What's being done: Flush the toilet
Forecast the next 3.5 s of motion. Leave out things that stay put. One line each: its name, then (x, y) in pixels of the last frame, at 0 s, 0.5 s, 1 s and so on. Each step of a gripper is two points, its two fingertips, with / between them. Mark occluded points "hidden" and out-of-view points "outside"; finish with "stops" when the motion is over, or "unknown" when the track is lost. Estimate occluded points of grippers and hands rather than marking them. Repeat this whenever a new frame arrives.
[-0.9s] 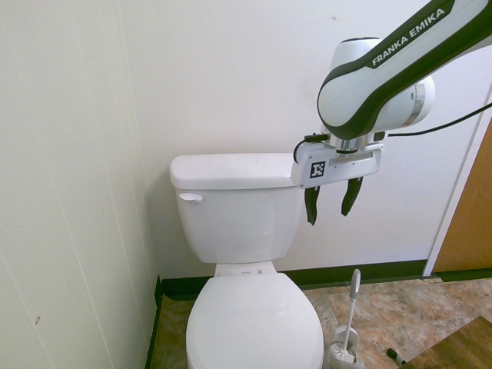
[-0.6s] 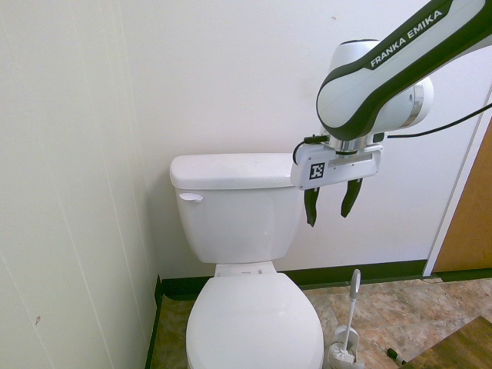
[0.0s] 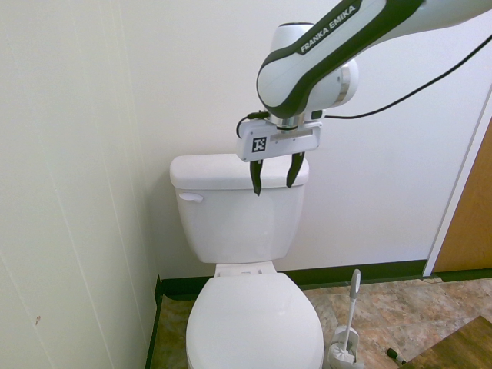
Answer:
robot gripper: (258, 195)/(289, 187) (213, 188)/(242, 182) (201, 191)/(229, 183) (193, 193)/(211, 188) (185, 194)/(194, 192) (188, 199)/(192, 198) stops

